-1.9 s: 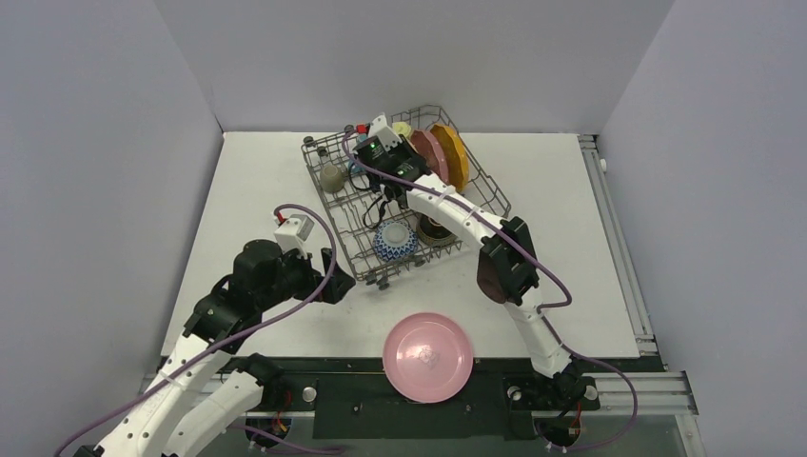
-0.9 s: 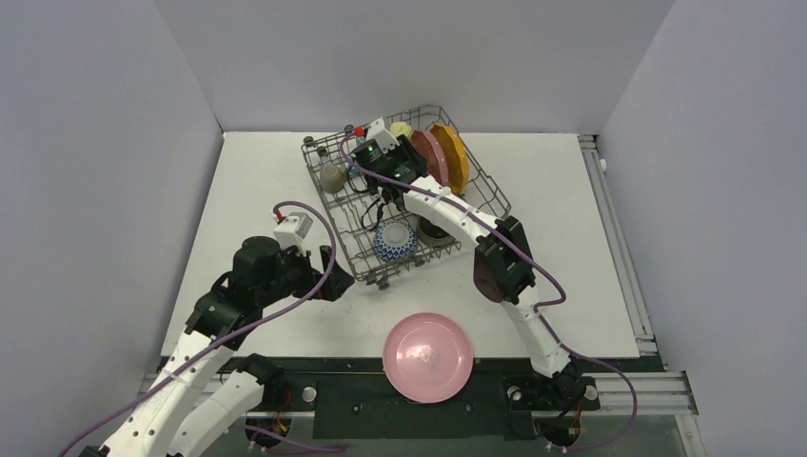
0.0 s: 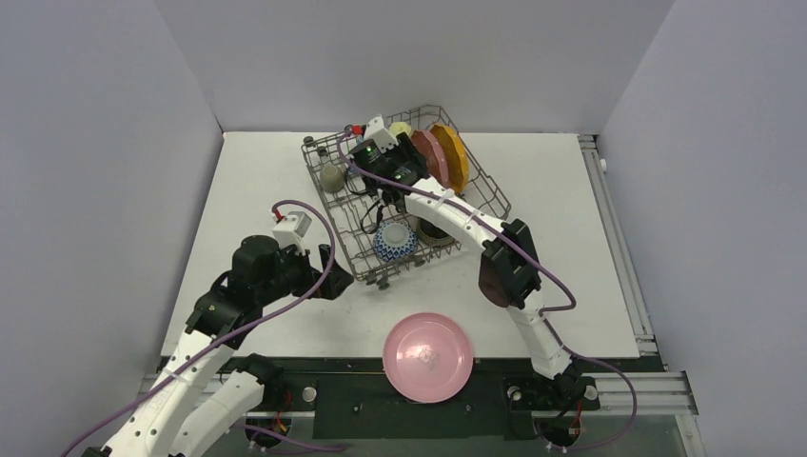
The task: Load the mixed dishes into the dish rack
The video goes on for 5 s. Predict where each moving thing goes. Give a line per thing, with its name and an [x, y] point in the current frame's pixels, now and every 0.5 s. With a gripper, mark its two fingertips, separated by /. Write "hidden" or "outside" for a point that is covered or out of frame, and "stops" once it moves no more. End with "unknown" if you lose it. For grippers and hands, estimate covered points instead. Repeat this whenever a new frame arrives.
pink plate: [427, 357] [427, 357] [427, 357] [427, 357] [427, 357] [427, 357] [427, 357] [429, 358] [429, 353] [419, 333] [412, 320]
robot's left gripper: [320, 271]/[352, 276] [320, 272]/[352, 277] [324, 275]/[357, 281] [338, 294]/[373, 302] [357, 327]/[391, 335] [367, 342]/[399, 347] [378, 348]/[397, 350] [389, 350]/[394, 351] [393, 348]/[394, 349] [381, 322]/[382, 322] [370, 315]/[372, 315]
robot's right gripper: [409, 166]/[424, 158] [409, 166]/[429, 159] [417, 196]/[440, 188] [446, 246]/[471, 239] [464, 272]/[488, 267] [468, 280]/[492, 276] [470, 283]/[492, 280] [466, 285]/[486, 282] [471, 283]/[493, 280] [464, 282]/[489, 280] [446, 299]/[468, 295]

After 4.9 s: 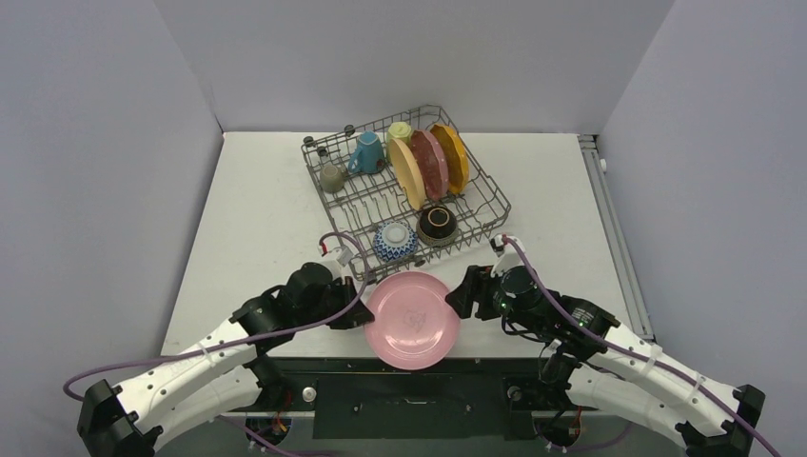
pink plate: [412, 321] [409, 316] [405, 313] [407, 302] [410, 280] [406, 229] [397, 194] hidden hidden hidden hidden
robot's left gripper: [371, 316]/[373, 316] [368, 313]/[369, 313] [366, 311]/[368, 311] [354, 308]/[373, 308] [336, 293]/[365, 297] [323, 286]/[356, 295] [322, 281]/[355, 292] [317, 277]/[350, 286] [311, 269]/[343, 273] [306, 266]/[339, 269] [306, 266]/[338, 269]
robot's right gripper: [448, 297]/[470, 293] [435, 313]/[453, 308] [434, 309]/[439, 308] [438, 304]/[442, 303] [441, 277]/[446, 276] [439, 222]/[445, 221] [424, 188]/[430, 186] [411, 182]/[417, 180] [397, 176]/[402, 174] stops

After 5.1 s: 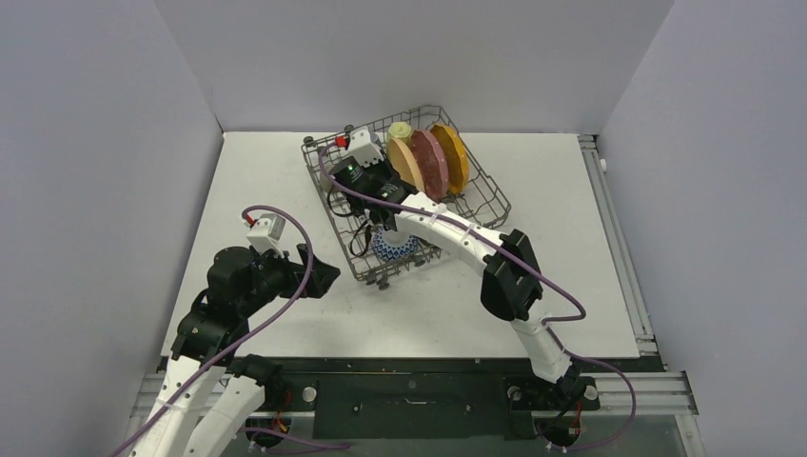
robot's right gripper: [393, 175]/[399, 174] [392, 177]/[397, 176] [389, 180]/[394, 178] [387, 180]/[393, 177] [382, 185]/[395, 180] [376, 187]/[393, 181] [371, 180]/[392, 174] [372, 180]/[395, 174] [379, 187]/[403, 181] [401, 209]/[428, 202] [448, 242]/[477, 235]

